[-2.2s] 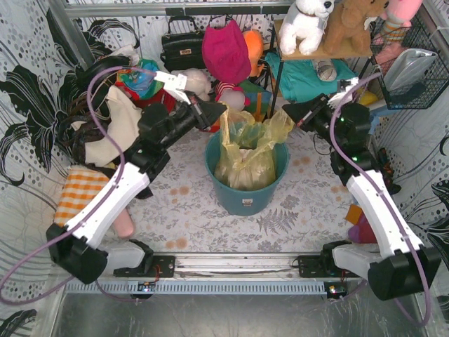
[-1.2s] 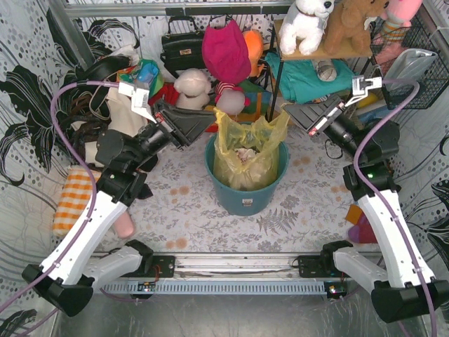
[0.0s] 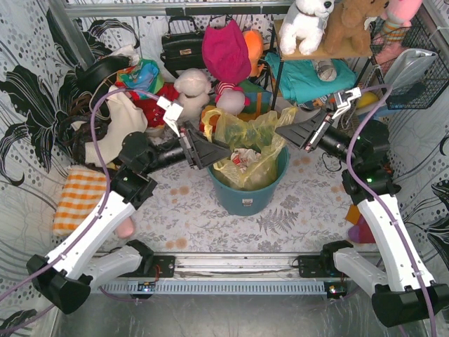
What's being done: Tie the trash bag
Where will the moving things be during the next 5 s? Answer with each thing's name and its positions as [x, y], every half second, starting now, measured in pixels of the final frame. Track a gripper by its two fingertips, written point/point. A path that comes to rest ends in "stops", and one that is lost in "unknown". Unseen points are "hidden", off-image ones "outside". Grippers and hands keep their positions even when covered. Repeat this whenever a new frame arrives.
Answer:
yellow plastic trash bag: [248, 147] [248, 146] [250, 148] [249, 149] [249, 148] [251, 149] [251, 151] [249, 156] stops
left gripper: [232, 153]/[229, 146] [230, 132]/[228, 129] [227, 117]/[225, 114] [226, 120]/[225, 117] [225, 114]/[224, 110] [225, 106]/[224, 102] [224, 106]/[223, 102] [226, 117]/[225, 114] [235, 120]/[234, 117] stops
right gripper: [275, 131]/[277, 128] [285, 114]/[287, 111] [292, 107]/[294, 104] [285, 113]/[288, 110] [282, 104]/[284, 102] [288, 102]/[290, 99] [296, 115]/[298, 112] [293, 134]/[295, 132] [274, 117]/[277, 115] [276, 121]/[278, 118] [276, 131]/[278, 128]

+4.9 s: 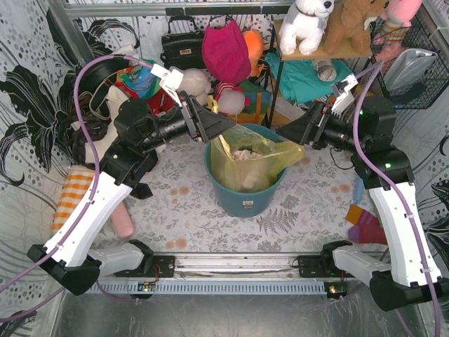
yellow plastic trash bag: [250, 156] [251, 155] [251, 154] [251, 154] [252, 153] [253, 149] [249, 150] [246, 149] [244, 148] stops
teal trash bin: [246, 171] [246, 171] [246, 171] [246, 171] [246, 172] [243, 174] [243, 173] [240, 174] stops
left gripper: [236, 124]/[235, 121] [234, 126]/[232, 123] [233, 126]/[232, 124] [234, 125]/[233, 122] [236, 113]/[235, 110] [235, 91]/[233, 87] [236, 104]/[233, 99] [228, 101]/[225, 96] [219, 97]/[217, 93] [216, 100]/[212, 95] [214, 103]/[207, 97]
right gripper: [276, 132]/[278, 129] [281, 124]/[284, 121] [283, 130]/[285, 127] [281, 132]/[283, 129] [279, 107]/[282, 104] [293, 99]/[297, 95] [282, 93]/[285, 89] [274, 88]/[277, 83] [266, 83]/[270, 78] [261, 89]/[264, 84] [257, 96]/[259, 92]

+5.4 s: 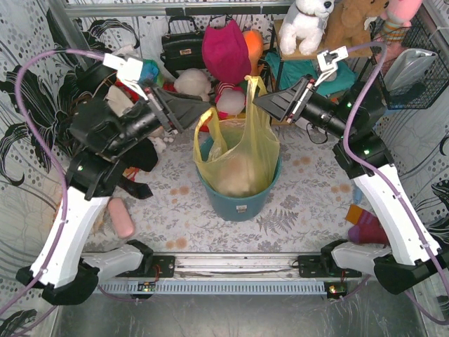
left gripper: [211, 106]/[203, 99] [213, 128]/[210, 116] [253, 163]/[250, 152] [262, 158]/[256, 148] [262, 139]/[253, 130] [262, 136]/[251, 127] [266, 131]/[250, 120] [271, 132]/[250, 109] [263, 129]/[246, 103] [264, 127]/[251, 108] [265, 124]/[257, 115]
right gripper: [253, 102]/[255, 98] [261, 98]/[263, 94] [256, 93]/[258, 90] [254, 88]/[256, 85] [251, 86]/[253, 84] [249, 89]/[251, 86] [250, 95]/[252, 92] [254, 106]/[257, 103] [253, 114]/[255, 111] [253, 116]/[255, 113] [252, 118]/[254, 114]

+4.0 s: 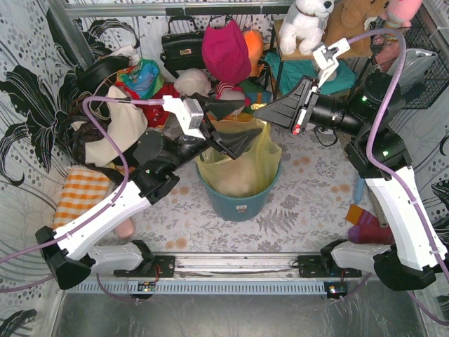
left gripper: [262, 129]/[246, 103] [264, 126]/[251, 109] [265, 124]/[257, 115] [265, 124]/[259, 117] [265, 125]/[259, 117] [265, 125]/[259, 118] [265, 126]/[259, 119] [271, 123]/[264, 117] [269, 124]/[263, 118] stops
right gripper: [253, 114]/[255, 111] [253, 116]/[255, 113] [252, 118]/[254, 114] [260, 108]/[267, 99] [250, 104]/[261, 93] [250, 107]/[261, 96] [254, 110]/[262, 98] [257, 105]/[262, 99] [259, 97]/[264, 89] [257, 103]/[266, 89] [255, 109]/[260, 100]

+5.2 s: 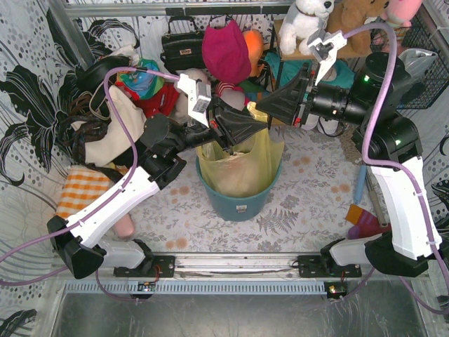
yellow plastic trash bag: [241, 156] [241, 155] [241, 154] [241, 154] [241, 155] [236, 160] [234, 164] stops
left gripper: [267, 125]/[262, 119] [269, 121]/[258, 112] [271, 116]/[256, 106] [271, 110]/[263, 104] [270, 112]/[265, 107] [266, 128]/[262, 124] [265, 147]/[261, 143] [268, 159]/[264, 155] [268, 166]/[264, 162] stops
right gripper: [255, 107]/[258, 103] [256, 101]/[258, 97] [256, 96]/[258, 92] [257, 99]/[259, 95] [257, 100]/[261, 91] [249, 96]/[258, 81] [220, 100]/[229, 81] [197, 103]/[202, 84] [186, 110]/[195, 86] [183, 115]/[191, 96] [188, 105]/[192, 96]

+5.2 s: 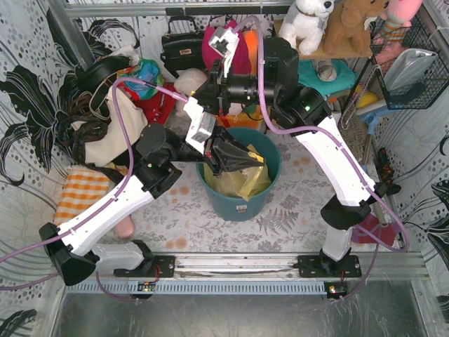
left gripper: [265, 164]/[262, 161] [266, 143]/[263, 139] [256, 140]/[253, 138] [247, 140]/[244, 137] [248, 143]/[246, 141] [248, 145]/[246, 142] [248, 145]/[246, 142] [248, 145]/[246, 142] [249, 145]/[247, 142] [247, 136]/[244, 133] [243, 124]/[240, 121]
right gripper: [191, 100]/[193, 95] [191, 95]/[194, 91] [212, 99]/[214, 96] [232, 105]/[233, 103] [232, 105]/[233, 102] [232, 102]/[233, 100] [232, 107]/[234, 105] [232, 108]/[234, 105] [236, 107]/[237, 104] [241, 116]/[242, 113] [246, 131]/[248, 128]

